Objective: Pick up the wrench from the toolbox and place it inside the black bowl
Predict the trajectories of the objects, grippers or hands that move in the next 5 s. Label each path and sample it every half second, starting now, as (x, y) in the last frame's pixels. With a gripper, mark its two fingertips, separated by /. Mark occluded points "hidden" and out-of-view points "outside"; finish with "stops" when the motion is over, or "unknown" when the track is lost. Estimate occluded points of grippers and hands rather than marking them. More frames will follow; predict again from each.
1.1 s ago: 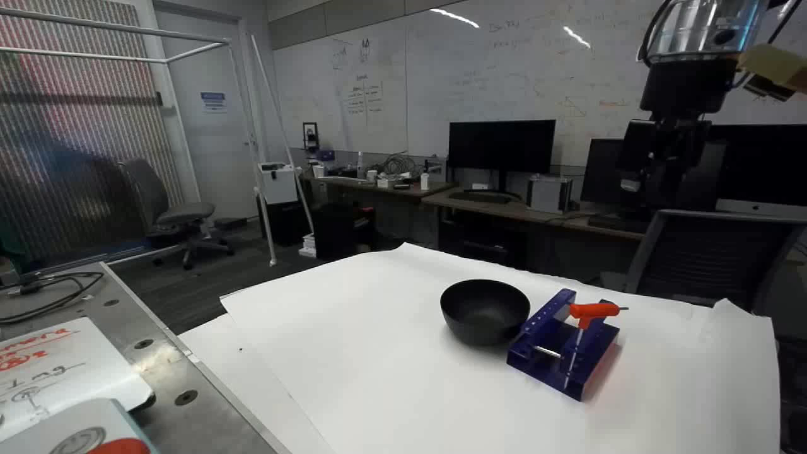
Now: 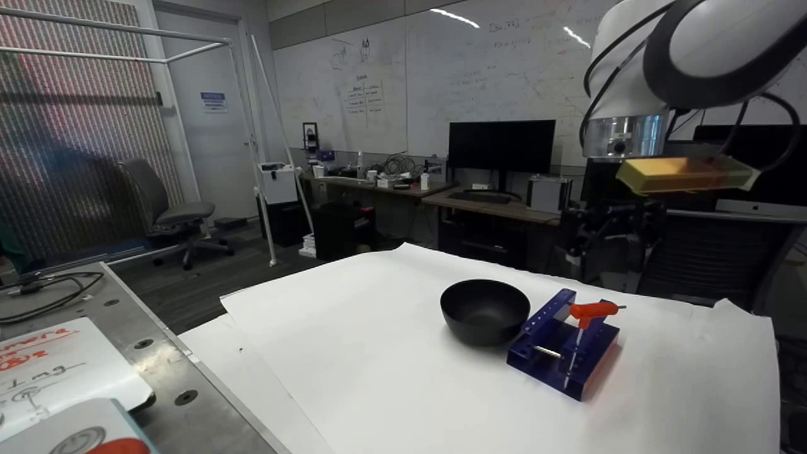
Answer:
orange T-handle hex wrench: (588, 327) (588, 327) (584, 327) (564, 330) (561, 324) (570, 323) (579, 322) (581, 296) (574, 215) (530, 211) (504, 269)
gripper: (632, 272)/(580, 280) (626, 306)/(571, 312) (621, 321)/(566, 324) (601, 332)/(580, 334) (603, 326)/(580, 328) (615, 305)/(569, 315) (596, 311)/(579, 316) (592, 291)/(581, 294) (589, 205)/(577, 205) (542, 204)/(532, 201) (514, 281)/(504, 277)

